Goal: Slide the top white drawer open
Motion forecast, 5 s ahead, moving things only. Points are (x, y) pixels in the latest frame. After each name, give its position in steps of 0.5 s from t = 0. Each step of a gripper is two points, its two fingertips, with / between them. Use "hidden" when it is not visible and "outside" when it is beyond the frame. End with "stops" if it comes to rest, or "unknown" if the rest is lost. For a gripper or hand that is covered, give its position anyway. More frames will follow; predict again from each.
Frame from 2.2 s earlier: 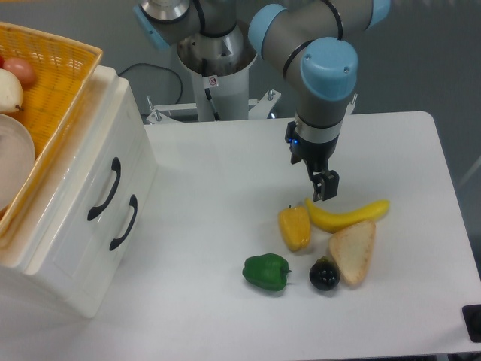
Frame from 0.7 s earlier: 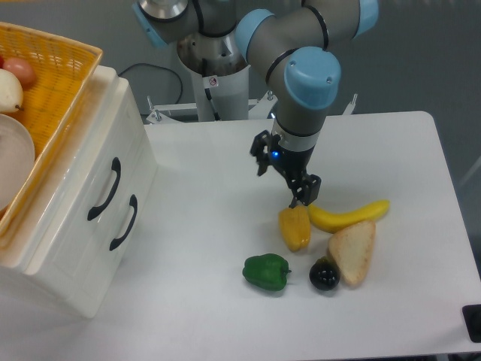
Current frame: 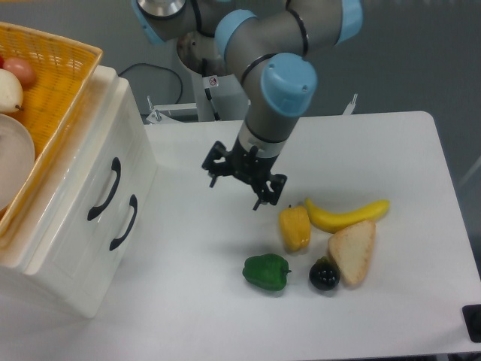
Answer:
gripper: (254, 205)/(214, 184) (236, 205)/(193, 190) (196, 202)/(153, 187) (179, 201)/(134, 188) (168, 199)/(123, 187) (159, 200)/(114, 187) (155, 201)/(110, 187) (152, 201)/(108, 187) (153, 202)/(109, 188) (154, 203)/(110, 189) (155, 205)/(111, 191)

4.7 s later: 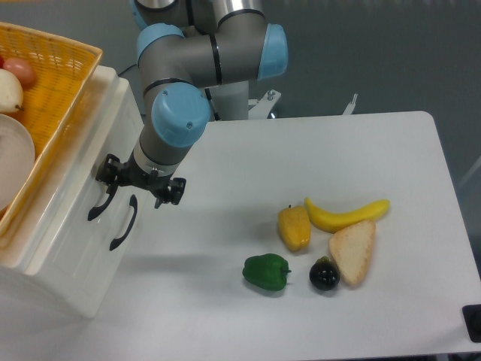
top white drawer: (39, 179) (41, 180) (43, 182) (47, 183) (53, 184) (62, 186) (71, 188) (82, 191) (97, 195) (111, 198) (121, 200)
gripper: (155, 204)/(110, 190) (156, 206)/(112, 192) (159, 210)/(114, 196) (160, 211)/(116, 197) (167, 212)/(123, 198) (172, 216)/(128, 201) (186, 217)/(142, 202) (198, 223)/(155, 209) (215, 225)/(172, 211) (227, 228)/(184, 214) (241, 230)/(197, 216)

